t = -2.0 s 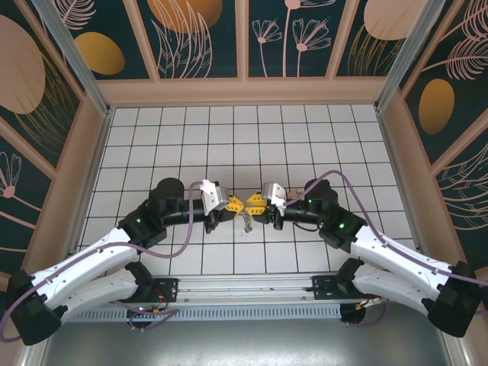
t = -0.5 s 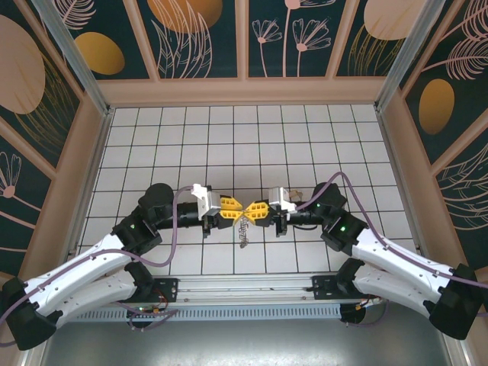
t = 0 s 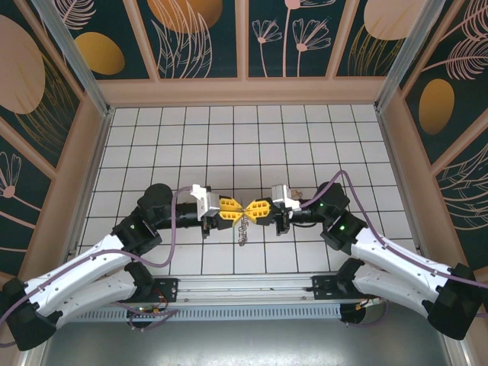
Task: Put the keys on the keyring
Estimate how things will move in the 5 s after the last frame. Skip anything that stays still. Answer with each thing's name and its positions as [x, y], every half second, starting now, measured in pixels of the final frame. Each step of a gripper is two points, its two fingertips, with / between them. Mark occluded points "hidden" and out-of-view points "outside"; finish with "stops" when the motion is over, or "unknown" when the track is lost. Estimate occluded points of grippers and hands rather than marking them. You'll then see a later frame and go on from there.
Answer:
metal keyring with small rings: [242, 224] [242, 225] [242, 224] [242, 224] [242, 223] [244, 221] [240, 216] [234, 210] [242, 219] stops
robot's left gripper: [242, 209]/[243, 214] [242, 207]/[243, 214] [241, 206]/[242, 213] [244, 208]/[244, 212] [243, 208]/[244, 213] [242, 209]/[242, 209] [241, 203]/[241, 203] [233, 203]/[233, 203] [237, 204]/[237, 204] [240, 210]/[240, 210] [241, 211]/[241, 211]
robot's right gripper: [245, 213]/[245, 212] [245, 213]/[245, 213] [245, 214]/[245, 214] [245, 212]/[245, 212] [245, 213]/[245, 212] [245, 215]/[245, 206] [264, 205]/[274, 185] [286, 179]/[310, 174] [299, 186]/[314, 184] [296, 183]/[306, 182] [294, 186]/[303, 185]

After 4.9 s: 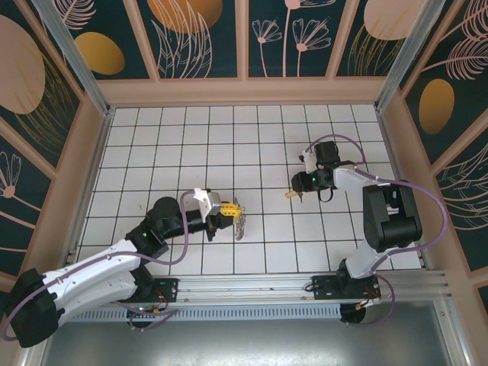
key with yellow tag: [294, 194] [294, 194] [294, 194] [294, 194] [293, 195] [293, 195] [293, 195] [291, 195] [282, 203] stops
robot's right gripper: [295, 185]/[304, 184] [294, 189]/[302, 188] [294, 190]/[300, 189] [293, 191]/[299, 190] [294, 193]/[302, 192] [297, 194]/[303, 193] [297, 195]/[299, 194] [296, 194]/[296, 194] [282, 200]/[282, 200] stops

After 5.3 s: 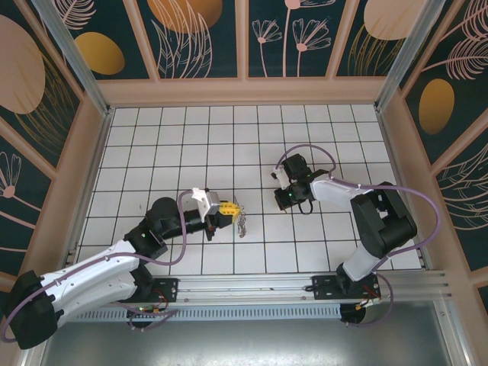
key with yellow tag: [281, 204] hidden [265, 195] [253, 218] [245, 222] [245, 219] stops
robot's right gripper: [280, 201]/[280, 201] [278, 201]/[278, 201] [267, 188]/[267, 188] [254, 213]/[254, 213] [247, 220]/[247, 219] [246, 212]/[246, 212] stops

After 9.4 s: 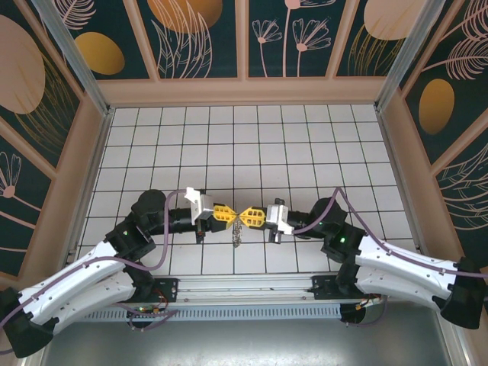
metal keyring with small rings: [236, 228] [236, 229] [236, 230] [237, 227] [238, 226] [237, 226] [236, 225] [237, 220] [239, 210] [239, 215] [238, 219]
key with yellow tag: [239, 220] [239, 222] [239, 223] [239, 223] [239, 223] [238, 222] [237, 221] [237, 217] [239, 208] [239, 211] [239, 215]
robot's left gripper: [237, 216]/[237, 216] [237, 216]/[237, 216] [237, 215]/[237, 215] [235, 214]/[235, 214] [235, 213]/[235, 213] [235, 214]/[235, 214] [236, 213]/[236, 213] [234, 203]/[235, 208] [238, 199]/[238, 199] [236, 205]/[236, 205] [237, 207]/[237, 207]
robot's right gripper: [240, 217]/[240, 217] [240, 218]/[240, 218] [243, 222]/[243, 222] [251, 227]/[253, 218] [243, 228]/[245, 217] [243, 220]/[245, 209] [238, 215]/[239, 210] [237, 207]/[237, 207] [241, 199]/[241, 199] [240, 205]/[241, 201] [241, 206]/[241, 206]

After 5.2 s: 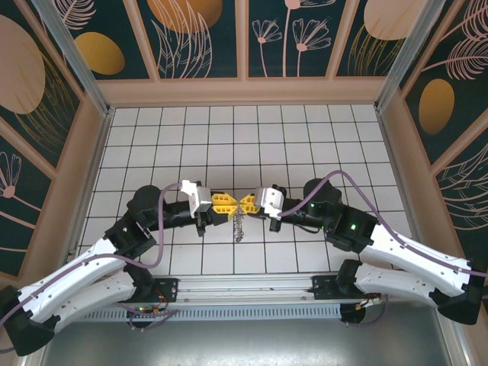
metal keyring with small rings: [238, 220] [238, 213] [242, 218] [241, 226] [242, 227] [239, 224] [245, 216] [247, 202] [243, 204] [244, 201] [246, 201]
key with yellow tag: [239, 216] [239, 212] [242, 214] [241, 218] [242, 219] [242, 217] [246, 210] [248, 198] stops
robot's left gripper: [237, 203]/[238, 207] [238, 202]/[239, 205] [239, 203]/[239, 203] [239, 208]/[239, 208] [239, 207]/[239, 207] [239, 205]/[240, 209] [236, 191]/[239, 199] [232, 192]/[235, 200] [240, 187]/[243, 194] [239, 185]/[241, 189] [242, 185]/[242, 185]
robot's right gripper: [241, 204]/[242, 204] [240, 202]/[240, 202] [242, 204]/[242, 204] [244, 211]/[244, 209] [242, 212]/[243, 209] [244, 209]/[244, 208] [242, 205]/[242, 205] [248, 188]/[248, 188] stops

